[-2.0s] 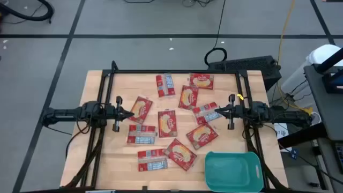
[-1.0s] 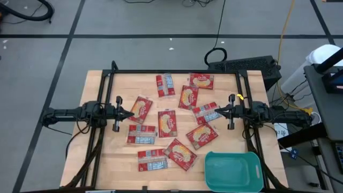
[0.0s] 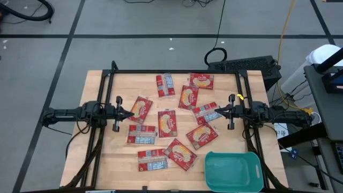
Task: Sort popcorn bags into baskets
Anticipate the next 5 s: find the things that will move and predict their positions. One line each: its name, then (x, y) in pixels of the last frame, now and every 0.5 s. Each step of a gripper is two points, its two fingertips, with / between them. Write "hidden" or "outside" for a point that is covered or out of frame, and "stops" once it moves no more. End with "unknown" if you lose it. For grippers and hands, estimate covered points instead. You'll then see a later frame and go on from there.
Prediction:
robot's left gripper: (134, 114)/(134, 115) (134, 114)/(134, 115) (134, 115)/(134, 115) (134, 114)/(134, 115) (134, 115)/(134, 115) (134, 114)/(134, 115) (134, 114)/(134, 115) (134, 114)/(134, 114) (127, 106)/(127, 106) (132, 100)/(132, 100) (146, 109)/(146, 111)

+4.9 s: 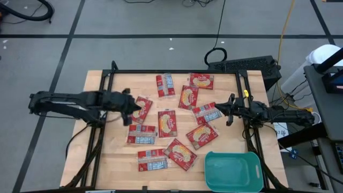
red popcorn bag: (167, 124) (167, 124) (167, 124) (171, 126) (173, 127) (173, 127) (173, 127) (170, 127) (170, 127) (171, 127) (174, 120)
robot's left gripper: (142, 108)/(142, 109) (153, 108)/(153, 115) (158, 105)/(157, 115) (163, 113)/(162, 117) (162, 111)/(162, 111) (165, 112)/(164, 115) (165, 113)/(164, 118) (163, 112)/(161, 118) (165, 120)/(161, 123) (166, 121)/(165, 122) (168, 114)/(167, 115)
robot's right gripper: (214, 106)/(214, 106) (211, 108)/(211, 108) (209, 108)/(209, 108) (208, 108)/(208, 108) (202, 113)/(202, 113) (185, 117)/(185, 117) (182, 122)/(182, 122) (178, 122)/(178, 122) (177, 120)/(177, 120) (178, 118)/(178, 118) (183, 114)/(184, 112)

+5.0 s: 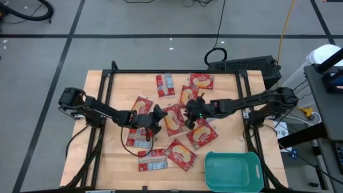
red popcorn bag: (174, 120) (176, 139) (177, 142) (178, 146) (178, 143) (191, 136) (211, 149) (227, 159) (226, 163) (224, 167) (224, 170)
robot's left gripper: (168, 114)/(167, 115) (171, 132)/(170, 132) (173, 133)/(173, 134) (177, 137)/(176, 137) (180, 129)/(180, 131) (166, 108)/(169, 116) (161, 114)/(163, 120) (162, 116)/(163, 122) (162, 115)/(163, 121) (162, 117)/(163, 123) (163, 119)/(163, 125)
robot's right gripper: (183, 114)/(184, 112) (184, 128)/(185, 122) (191, 137)/(190, 130) (185, 140)/(184, 134) (186, 140)/(186, 139) (202, 139)/(202, 138) (228, 155)/(228, 155) (237, 162)/(237, 162) (233, 162)/(234, 161) (232, 171)/(232, 165) (236, 173)/(237, 166)

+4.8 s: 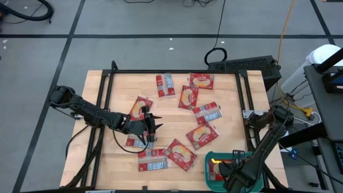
red popcorn bag: (140, 110) (140, 110) (140, 110) (140, 110) (140, 110) (140, 110) (140, 110) (141, 109) (143, 107) (146, 109) (148, 111)
robot's left gripper: (162, 118)/(163, 124) (163, 119)/(164, 126) (160, 119)/(161, 125) (142, 109)/(145, 113) (142, 120)/(145, 125) (142, 123)/(144, 129) (138, 117)/(143, 124) (140, 120)/(140, 120) (143, 115)/(143, 115) (144, 114)/(144, 114) (147, 116)/(147, 116)
robot's right gripper: (237, 175)/(238, 167) (219, 157)/(222, 150) (199, 129)/(201, 123) (184, 127)/(186, 121) (182, 128)/(185, 122) (179, 129)/(181, 122) (179, 128)/(181, 121) (174, 127)/(176, 120) (171, 126)/(173, 119) (166, 121)/(167, 114) (158, 116)/(159, 110)

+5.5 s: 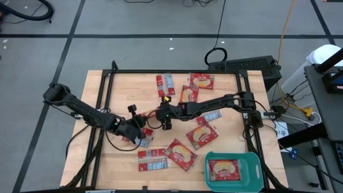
red popcorn bag: (150, 114) (151, 115) (160, 125) (178, 132) (203, 144) (220, 155) (225, 162) (225, 166) (226, 169) stops
robot's left gripper: (150, 117)/(150, 117) (152, 119)/(152, 119) (152, 119)/(154, 125) (153, 121)/(155, 127) (153, 121)/(155, 126) (153, 121)/(155, 126) (153, 121)/(155, 126) (154, 121)/(155, 127) (154, 121)/(155, 127) (154, 123)/(155, 129) (141, 124)/(142, 131)
robot's right gripper: (157, 116)/(157, 109) (158, 114)/(158, 114) (168, 123)/(168, 123) (181, 133)/(181, 132) (212, 142)/(212, 142) (231, 159)/(231, 159) (230, 162)/(231, 162) (228, 166)/(228, 164) (231, 175)/(232, 172) (208, 163)/(209, 160) (181, 140)/(182, 136)

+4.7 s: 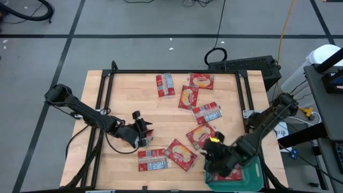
red popcorn bag with blue label: (138, 135) (138, 135) (138, 135) (139, 135) (143, 129) (150, 126) (153, 124) (158, 121) stops
robot's left gripper: (152, 124)/(153, 130) (135, 126)/(136, 135) (124, 136)/(125, 144) (124, 134)/(126, 141) (130, 134)/(130, 134) (138, 129)/(138, 129) (142, 123)/(142, 123) (147, 120)/(147, 120) (150, 118)/(150, 118) (151, 119)/(151, 119) (152, 117)/(153, 123)
robot's right gripper: (199, 152)/(200, 149) (176, 136)/(176, 132) (173, 130)/(174, 126) (173, 133)/(173, 129) (173, 133)/(174, 129) (173, 129)/(174, 125) (162, 128)/(163, 124) (155, 130)/(158, 123) (157, 123)/(161, 116) (160, 119)/(161, 119) (160, 124)/(160, 124)

